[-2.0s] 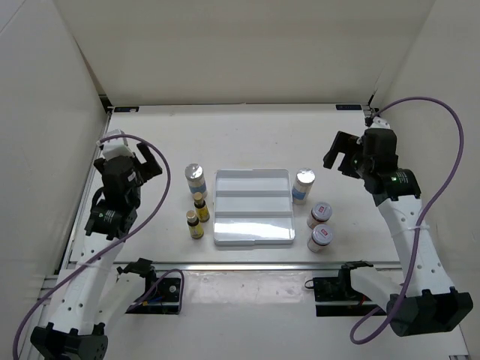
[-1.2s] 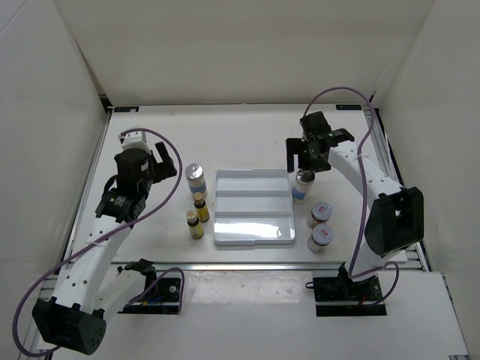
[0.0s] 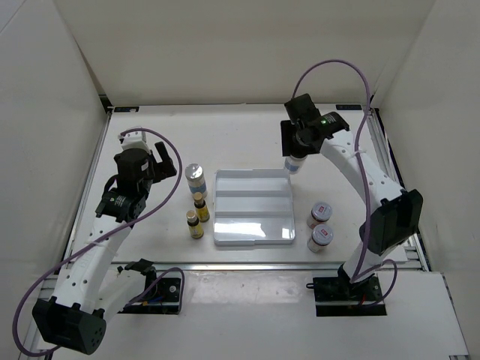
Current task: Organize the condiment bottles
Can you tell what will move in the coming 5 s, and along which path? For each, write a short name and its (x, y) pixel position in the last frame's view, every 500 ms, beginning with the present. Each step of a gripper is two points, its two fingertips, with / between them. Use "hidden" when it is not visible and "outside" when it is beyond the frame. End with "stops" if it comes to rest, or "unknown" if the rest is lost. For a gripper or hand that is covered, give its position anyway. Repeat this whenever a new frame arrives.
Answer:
silver-capped shaker with blue label: (295, 157) (280, 171) stops
silver-capped shaker with blue label: (196, 181) (196, 181) (196, 181) (196, 181) (196, 181) (192, 169) (226, 162) (230, 172) stops
robot's left gripper: (143, 166)/(170, 159) (143, 166)/(170, 159) (145, 167)/(172, 160) (177, 160)/(202, 161) (183, 169)/(207, 170) (183, 156)/(201, 156) (219, 149)/(238, 152) (222, 159)/(240, 162) (210, 145)/(236, 149) (160, 167)/(188, 168) (148, 172)/(177, 171)
robot's right gripper: (287, 154)/(305, 153) (272, 164)/(288, 163) (266, 170)/(291, 168) (287, 148)/(316, 147) (301, 168)/(331, 165) (314, 181)/(345, 178) (320, 189)/(352, 186) (319, 199)/(351, 199) (308, 209)/(336, 212) (306, 204)/(333, 209) (304, 213)/(329, 219)

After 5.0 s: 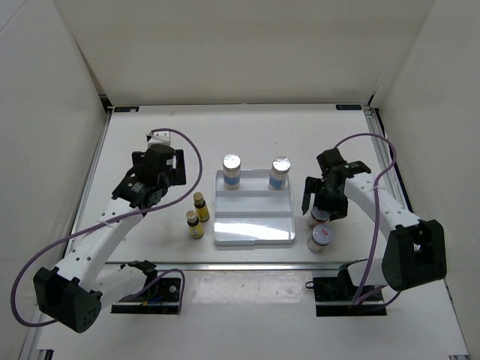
short jar with red-logo lid: (319, 215) (316, 210) (303, 190) (282, 197) (277, 198) stops
short jar with red-logo lid: (319, 238) (319, 238) (319, 238) (319, 238) (319, 238) (319, 238) (319, 238) (317, 238) (316, 220) (269, 203) (249, 197)
robot's right gripper: (304, 213)/(329, 219) (314, 212)/(333, 216) (293, 192)/(312, 194) (274, 197)/(292, 197) (265, 198)/(291, 198) (294, 190)/(323, 193) (309, 228)/(337, 235) (309, 236)/(327, 241) (310, 221)/(329, 227) (264, 203)/(283, 201) (240, 199)/(257, 196)

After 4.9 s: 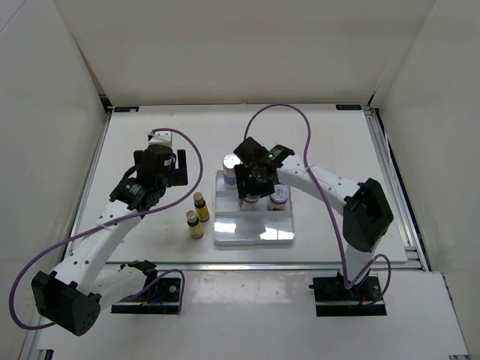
small yellow bottle: (201, 207) (201, 207) (201, 207) (201, 207) (201, 207) (201, 207) (201, 205) (203, 194) (215, 187) (239, 192) (269, 203)
robot's left gripper: (152, 171)/(180, 171) (152, 171)/(181, 171) (167, 174)/(194, 177) (186, 179)/(208, 185) (189, 190)/(210, 195) (192, 192)/(207, 195) (196, 193)/(205, 196) (196, 185)/(205, 187) (206, 165)/(216, 168) (235, 171)/(245, 176) (268, 184)/(277, 190)
robot's right gripper: (242, 199)/(259, 196) (238, 200)/(255, 197) (245, 174)/(273, 171) (285, 184)/(315, 183) (283, 183)/(313, 182) (286, 182)/(316, 181) (287, 181)/(317, 180) (288, 182)/(318, 181) (295, 185)/(325, 185) (303, 186)/(334, 186) (329, 185)/(363, 189)

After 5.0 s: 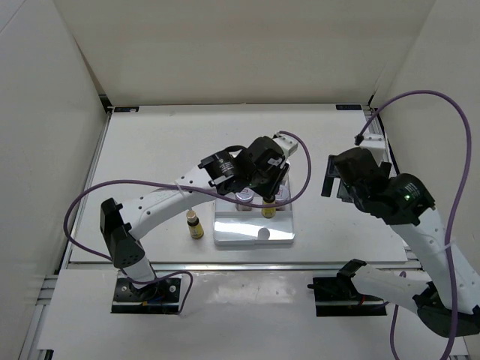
small yellow bottle: (269, 203) (276, 210) (279, 214) stops
robot's left gripper: (268, 184)/(278, 190) (274, 193)/(283, 199) (278, 198)/(287, 204) (274, 192)/(297, 207) (218, 171)/(247, 180) (167, 204)/(195, 202) (172, 211)/(199, 208) (181, 211)/(191, 209) (195, 189)/(207, 189) (229, 200)/(239, 203) (238, 203)/(248, 207)
robot's right gripper: (329, 185)/(363, 189) (340, 176)/(375, 183) (342, 176)/(377, 184) (342, 177)/(377, 184) (339, 183)/(373, 189) (325, 180)/(359, 184) (324, 182)/(358, 185) stops

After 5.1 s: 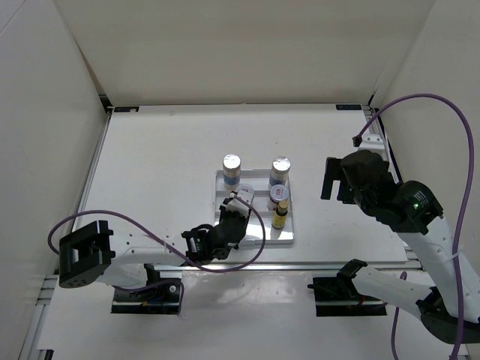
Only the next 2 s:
robot's left gripper: (237, 204)/(247, 208) (226, 197)/(253, 206) (195, 157)/(228, 162) (137, 178)/(170, 177) (139, 177)/(171, 175)
robot's right gripper: (325, 185)/(359, 187) (326, 185)/(359, 187) (331, 193)/(364, 194) (337, 199)/(370, 200) (339, 199)/(372, 202)

